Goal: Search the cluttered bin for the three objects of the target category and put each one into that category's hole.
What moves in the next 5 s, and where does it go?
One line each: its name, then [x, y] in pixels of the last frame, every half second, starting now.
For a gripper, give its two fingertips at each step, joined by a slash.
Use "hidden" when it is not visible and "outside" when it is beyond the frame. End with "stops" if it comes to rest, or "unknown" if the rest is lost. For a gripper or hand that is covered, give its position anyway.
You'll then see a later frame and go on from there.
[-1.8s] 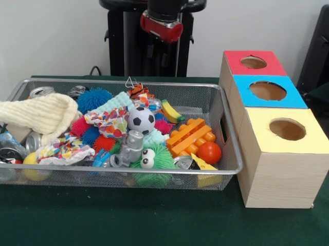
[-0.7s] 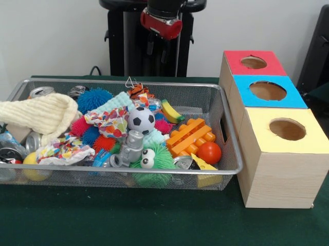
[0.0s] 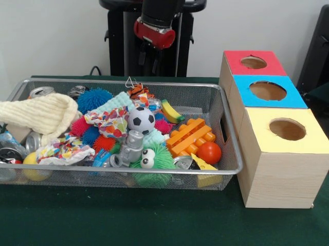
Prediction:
gripper: [152, 67]/[141, 61] [151, 79]/[141, 72] [154, 80]/[144, 74] [156, 82]/[146, 76] [156, 81]/[146, 75] [163, 71]/[153, 65] [166, 67]/[155, 61] [162, 74]/[151, 67] [158, 83]/[146, 76] [153, 90]/[142, 83] [152, 94]/[140, 87]

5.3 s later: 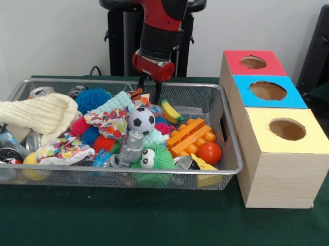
crushed clear plastic bottle: [151, 110] [152, 108] [152, 107] [151, 107] [151, 107] [151, 107] [151, 107] [151, 107] [151, 107] [155, 108] [163, 110]
gripper: [150, 102]/[139, 96] [148, 108]/[137, 102] [153, 104]/[141, 98] [159, 93]/[148, 87] [159, 88]/[147, 82] [155, 88]/[141, 83] [157, 92]/[141, 87] [161, 94]/[145, 92] [151, 99]/[135, 98] [154, 99]/[138, 99] [171, 100]/[155, 101]

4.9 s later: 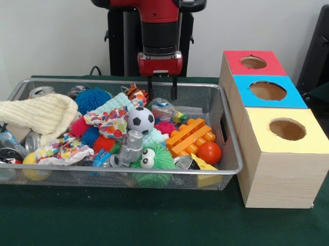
crushed clear plastic bottle: [163, 110] [163, 110] [161, 110] [158, 110] [157, 111] [156, 110] [155, 110] [156, 111] [151, 112] stops
small crumpled polka-dot paper: [138, 99] [138, 99] [137, 99] [138, 100] [138, 100] [138, 100] [139, 101] [138, 104] [137, 107] stops
gripper: [170, 100]/[154, 101] [170, 100]/[154, 101] [169, 100]/[153, 101] [163, 100]/[147, 101] [162, 101]/[145, 102] [157, 99]/[141, 99] [155, 100]/[139, 100] [157, 105]/[140, 106] [157, 111]/[139, 111] [158, 115]/[140, 115] [161, 114]/[143, 114]

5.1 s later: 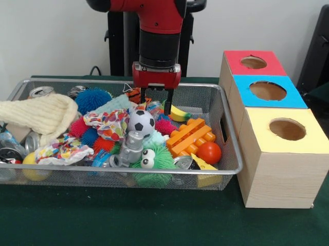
small crumpled polka-dot paper: [138, 109] [129, 106] [121, 104] [121, 103] [122, 100] [124, 100] [129, 101] [131, 100] [131, 98] stops
gripper: [161, 114]/[144, 114] [151, 112]/[133, 111] [137, 109]/[120, 107] [138, 109]/[120, 107] [138, 103]/[120, 101] [135, 97]/[117, 94] [144, 96]/[125, 94] [151, 96]/[133, 94] [151, 98]/[133, 95] [147, 98]/[130, 95] [146, 97]/[129, 94]

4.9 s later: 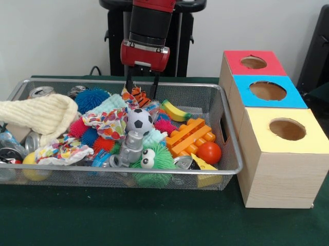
gripper: [146, 97]/[129, 94] [149, 97]/[131, 94] [149, 97]/[131, 93] [153, 97]/[136, 94] [161, 98]/[143, 95] [155, 98]/[137, 95] [148, 98]/[131, 95] [154, 98]/[137, 94] [157, 98]/[140, 94] [151, 95]/[134, 91] [148, 96]/[131, 91]

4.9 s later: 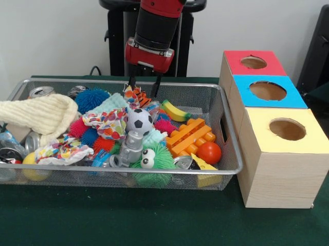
gripper: [147, 95]/[131, 90] [149, 99]/[132, 94] [151, 102]/[133, 97] [151, 104]/[134, 99] [153, 105]/[135, 100] [163, 105]/[145, 101] [169, 107]/[152, 102] [161, 107]/[143, 102] [149, 107]/[132, 102] [150, 108]/[133, 103] [153, 108]/[136, 103]

